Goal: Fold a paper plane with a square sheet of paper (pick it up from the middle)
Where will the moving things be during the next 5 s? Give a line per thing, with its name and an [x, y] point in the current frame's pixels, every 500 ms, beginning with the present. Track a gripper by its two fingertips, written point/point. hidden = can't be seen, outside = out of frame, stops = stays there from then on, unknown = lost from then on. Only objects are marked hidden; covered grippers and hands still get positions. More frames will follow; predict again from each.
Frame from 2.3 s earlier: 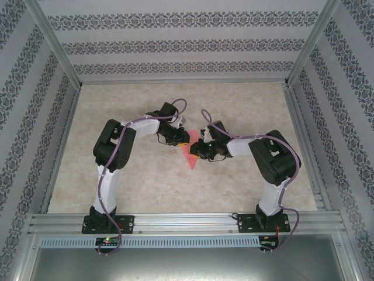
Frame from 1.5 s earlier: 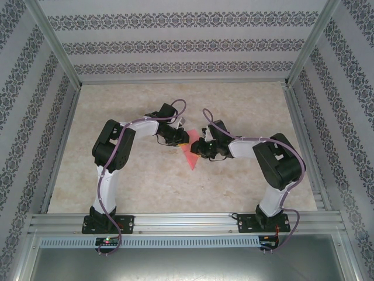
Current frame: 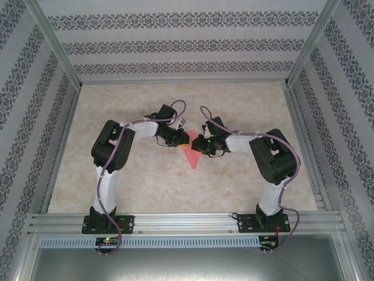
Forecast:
robot's left gripper: [188, 145]/[191, 144] [188, 146]/[191, 145] [188, 142]/[191, 141] [187, 153]/[189, 152] [189, 149]/[191, 148] [191, 155]/[193, 154] stops
robot's right gripper: [192, 147]/[194, 148] [192, 147]/[194, 148] [192, 147]/[194, 148] [192, 148]/[194, 149] [192, 148]/[193, 149] [191, 149]/[193, 149] [191, 149]/[193, 149] [191, 149]/[193, 150] [194, 148]/[196, 149] [191, 156]/[192, 156] [190, 162]/[191, 162]

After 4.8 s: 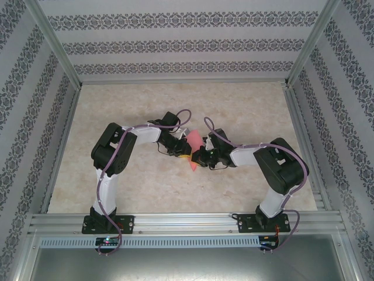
robot's right gripper: [190, 160]/[190, 160] [191, 163]/[192, 164] [190, 166]/[191, 166] [194, 171]/[195, 171] [199, 156]/[200, 156] [197, 145]/[198, 146] [200, 147]/[201, 147] [210, 145]/[210, 146] [205, 144]/[208, 145] [202, 144]/[205, 146] [199, 147]/[202, 149]

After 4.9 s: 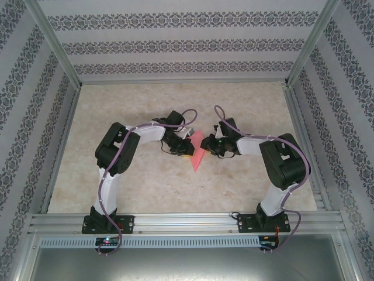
robot's right gripper: [200, 146]/[203, 147] [198, 150]/[200, 151] [196, 151]/[197, 151] [193, 150]/[195, 151] [194, 149]/[196, 150] [197, 146]/[199, 147] [199, 146]/[200, 147] [196, 146]/[196, 146] [195, 148]/[196, 148] [199, 149]/[199, 149] [196, 148]/[196, 148]

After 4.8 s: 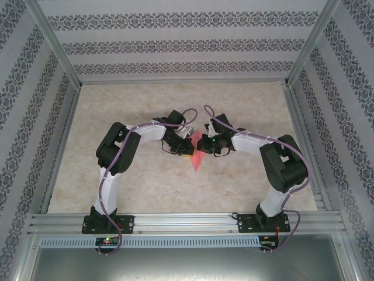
robot's left gripper: [194, 156]/[195, 156] [194, 156]/[195, 156] [193, 155]/[194, 155] [193, 155]/[194, 155] [194, 153]/[195, 152] [194, 148]/[195, 148] [193, 151]/[194, 151] stops

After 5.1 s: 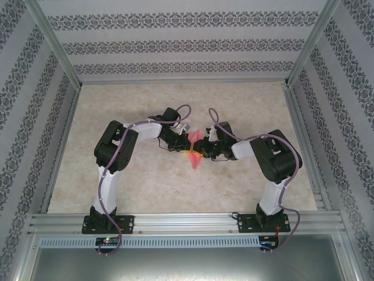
robot's left gripper: [192, 151]/[193, 151] [191, 148]/[193, 147] [190, 143]/[194, 142] [191, 146]/[195, 145] [193, 146]/[194, 145] [193, 146]/[194, 145] [190, 147]/[194, 145] [192, 147]/[195, 146] [194, 146]/[194, 146] [193, 147]/[193, 146] [192, 149]/[192, 149]
robot's right gripper: [191, 149]/[193, 150] [191, 148]/[193, 150] [191, 149]/[192, 150] [191, 150]/[192, 151] [191, 150]/[192, 151] [191, 150]/[193, 151] [192, 150]/[193, 151] [192, 150]/[193, 151] [192, 151]/[194, 152] [191, 154]/[193, 154] [188, 160]/[190, 160]

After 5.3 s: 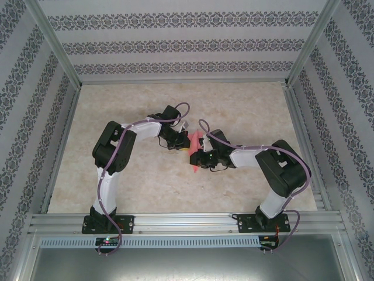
robot's right gripper: [188, 162]/[190, 162] [188, 163]/[190, 164] [188, 164]/[191, 165] [190, 159]/[192, 161] [190, 162]/[192, 163] [190, 163]/[192, 164] [192, 165]/[196, 165] [189, 165]/[195, 164] [189, 165]/[194, 164] [191, 166]/[197, 164] [193, 167]/[201, 163]

